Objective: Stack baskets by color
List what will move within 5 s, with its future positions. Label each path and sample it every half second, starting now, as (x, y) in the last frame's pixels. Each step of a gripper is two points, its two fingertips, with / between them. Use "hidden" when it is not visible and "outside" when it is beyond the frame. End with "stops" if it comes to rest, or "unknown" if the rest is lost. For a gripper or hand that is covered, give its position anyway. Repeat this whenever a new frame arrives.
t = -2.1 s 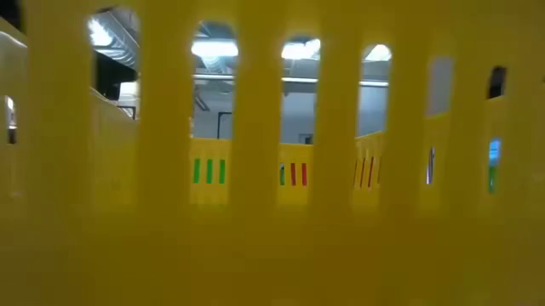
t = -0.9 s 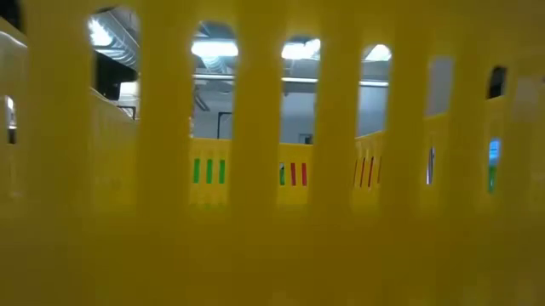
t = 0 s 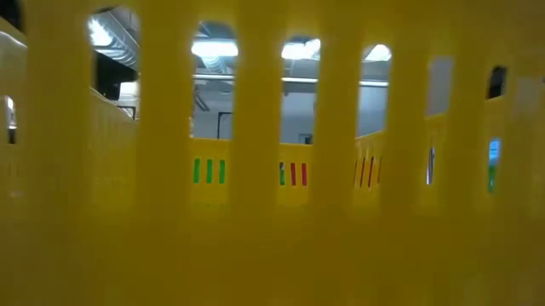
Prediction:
left gripper: (146, 78)/(157, 82) (144, 44)/(156, 50) (148, 30)/(162, 36) (141, 39)/(157, 43) (143, 32)/(160, 37) (116, 51)/(160, 54) (115, 88)/(155, 90) (115, 125)/(151, 126) (115, 155)/(146, 153) (117, 175)/(131, 173) (115, 178)/(123, 177)

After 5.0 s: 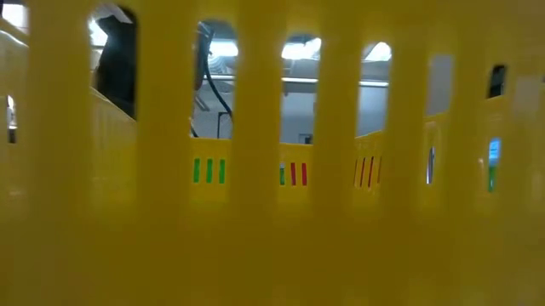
yellow plastic basket: hidden hidden (163, 115) (175, 123) (166, 127) hidden hidden hidden hidden hidden hidden
left gripper: (115, 178)/(123, 177) (132, 149)/(139, 148) (163, 110)/(169, 110) (170, 118)/(175, 118) (160, 126)/(165, 126) (157, 149)/(166, 149) (151, 163)/(170, 163) (152, 148)/(174, 148) (155, 115)/(177, 115) (157, 86)/(177, 88) (158, 62)/(177, 65)

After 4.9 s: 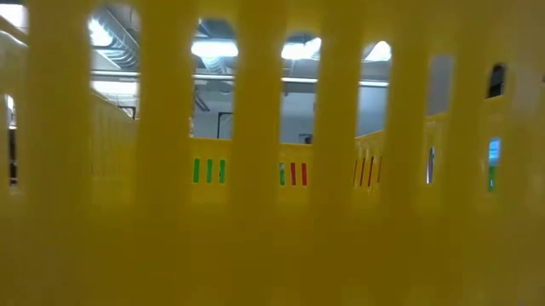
yellow plastic basket: (272, 153) (272, 153) (272, 153) (271, 153) (269, 153) (152, 106) (157, 26) (189, 62) (182, 100) (175, 129) (169, 133)
right gripper: outside outside (266, 55)/(313, 59) (267, 118)/(299, 121) (268, 181)/(284, 183) (267, 117)/(277, 121) (229, 46)/(235, 49) (228, 73)/(233, 75) (213, 113)/(217, 115) (205, 140)/(209, 143) (202, 146)/(205, 149)

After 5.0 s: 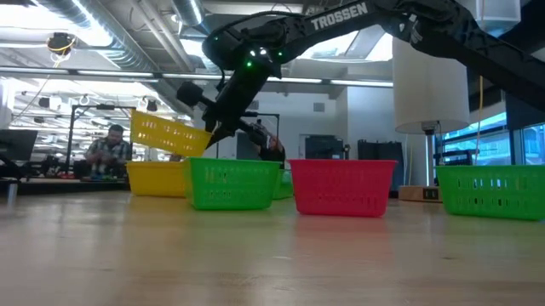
yellow plastic basket: (169, 133) (175, 144) (171, 150) (165, 149) (166, 156) stops
left gripper: outside outside outside outside outside outside outside (132, 9)/(136, 8) (141, 49)/(147, 48) (132, 104)/(138, 103) (139, 136)/(144, 136)
right gripper: (202, 146)/(205, 149) (210, 150)/(214, 156) (204, 148)/(210, 156) (198, 141)/(205, 151) (198, 129)/(206, 136) (174, 120)/(182, 126) (150, 110)/(157, 117) (159, 66)/(165, 73) outside outside outside

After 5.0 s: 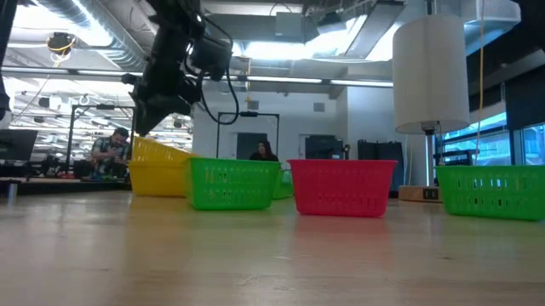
yellow plastic basket: (166, 160) (164, 168) (163, 173) stops
green plastic basket: (494, 192) (494, 192) (494, 192) (494, 192) (494, 192) (494, 192) (494, 192) (494, 192) (494, 192) (485, 191) (444, 154)
left gripper: (139, 136)/(144, 136) (146, 101)/(151, 101) (149, 72)/(154, 72) (146, 52)/(151, 50) (143, 32)/(148, 31) (145, 20)/(150, 19) (152, 16)/(156, 15) stops
right gripper: outside outside outside outside outside (451, 115)/(456, 112) (468, 159)/(476, 155) (471, 162)/(479, 158) (464, 176)/(473, 169) (451, 195)/(457, 190) (418, 156)/(423, 153)

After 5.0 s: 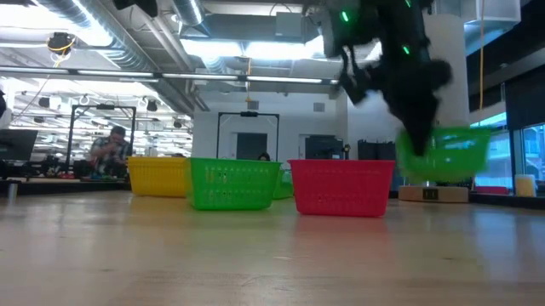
green plastic basket: (444, 154) (331, 99) (267, 112) (265, 146) (278, 160) (287, 161) (285, 163) (282, 165) (282, 165) (285, 174) (286, 181)
left gripper: (152, 17)/(157, 16) (158, 26)/(163, 25) (167, 37)/(172, 35) stops
right gripper: (418, 156)/(423, 153) (307, 84)/(313, 82) (250, 93)/(254, 91) (245, 133)/(250, 132) (260, 151)/(264, 150) (267, 155)/(272, 152) (262, 126)/(263, 122) (256, 97)/(254, 92) (253, 109)/(250, 107) (259, 159)/(262, 157) (258, 122)/(261, 122)

